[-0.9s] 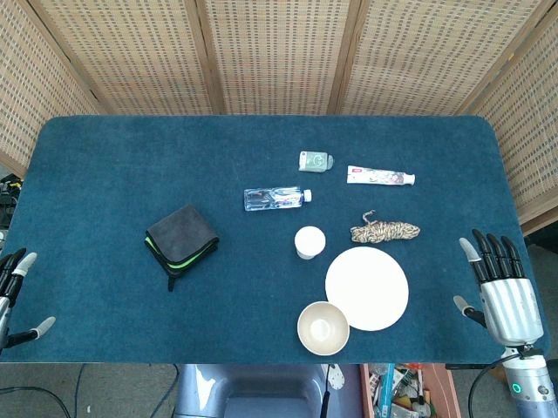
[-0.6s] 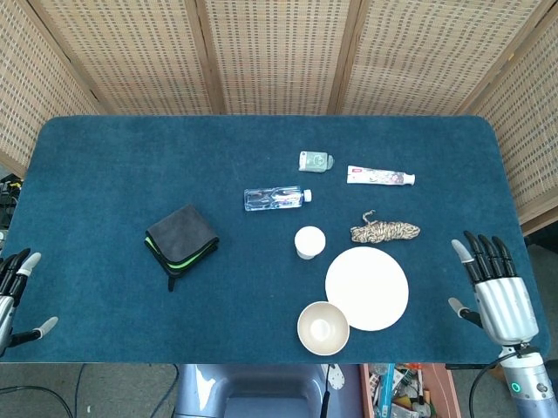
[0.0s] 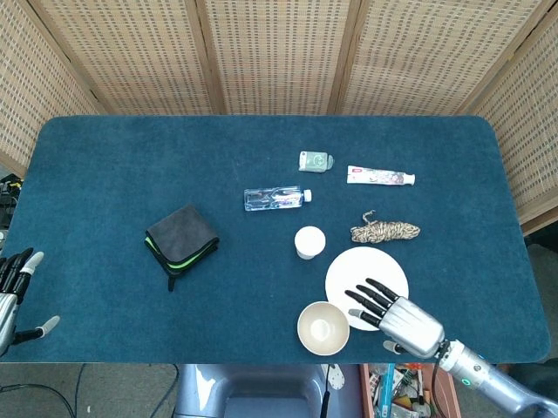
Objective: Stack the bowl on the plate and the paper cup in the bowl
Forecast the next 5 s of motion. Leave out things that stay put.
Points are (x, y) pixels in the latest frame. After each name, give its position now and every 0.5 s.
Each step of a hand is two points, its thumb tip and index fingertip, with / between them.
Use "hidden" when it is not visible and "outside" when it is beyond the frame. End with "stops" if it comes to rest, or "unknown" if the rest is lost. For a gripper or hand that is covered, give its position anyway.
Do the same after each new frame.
beige bowl: (323, 328) (323, 328) (319, 326) (312, 323) (356, 275) (367, 275) (375, 280) (380, 283) stops
right robot hand: (385, 343)/(350, 312) (360, 349)/(329, 326) (340, 347)/(323, 334) (337, 338)/(324, 328) (378, 296)/(371, 283) (385, 294)/(378, 281) (395, 306)/(375, 279) (396, 304)/(370, 267) (372, 282)/(351, 249) (336, 265)/(320, 240) (323, 259)/(311, 238)

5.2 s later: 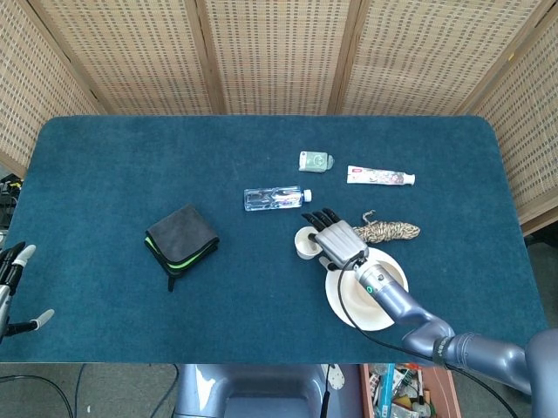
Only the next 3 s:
white paper cup: (310, 242) (308, 245) (337, 229) (391, 266) (391, 275) (392, 279) (386, 280)
right robot hand: (320, 259)/(310, 239) (317, 252)/(310, 238) (348, 241)/(342, 224) (405, 278)/(397, 262) (404, 287)/(397, 272) (407, 292)/(399, 278) (408, 299)/(398, 281)

